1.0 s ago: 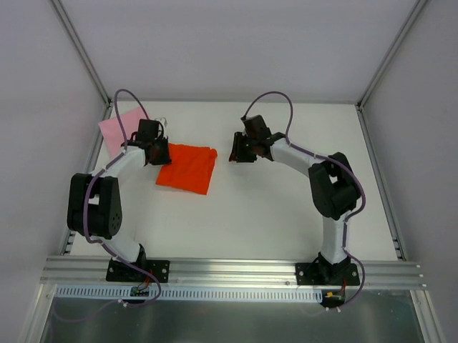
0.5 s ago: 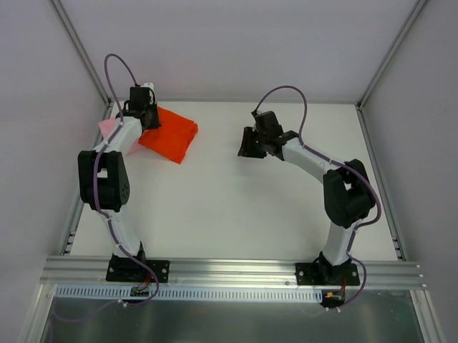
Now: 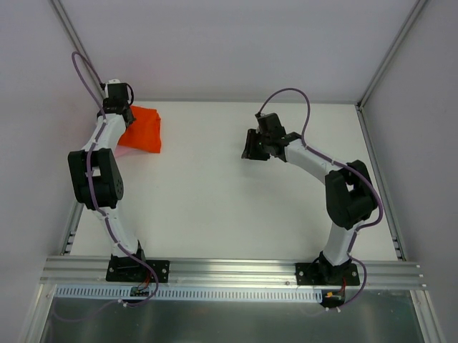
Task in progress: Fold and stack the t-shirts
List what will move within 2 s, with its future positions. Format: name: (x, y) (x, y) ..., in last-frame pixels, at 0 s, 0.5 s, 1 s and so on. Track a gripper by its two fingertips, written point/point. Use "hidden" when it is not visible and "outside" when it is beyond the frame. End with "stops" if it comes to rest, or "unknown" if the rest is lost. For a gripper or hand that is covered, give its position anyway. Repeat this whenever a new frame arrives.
folded orange t-shirt: (139, 129) (127, 134) stops
robot's left gripper: (121, 122)/(122, 121) (95, 136)/(114, 125) (97, 138)/(118, 124) (133, 144)/(157, 135) (139, 163)/(164, 161)
robot's right gripper: (243, 156)/(249, 157) (241, 157)/(249, 158) (239, 162)/(252, 163) (257, 141)/(280, 138) (294, 162)/(321, 162)

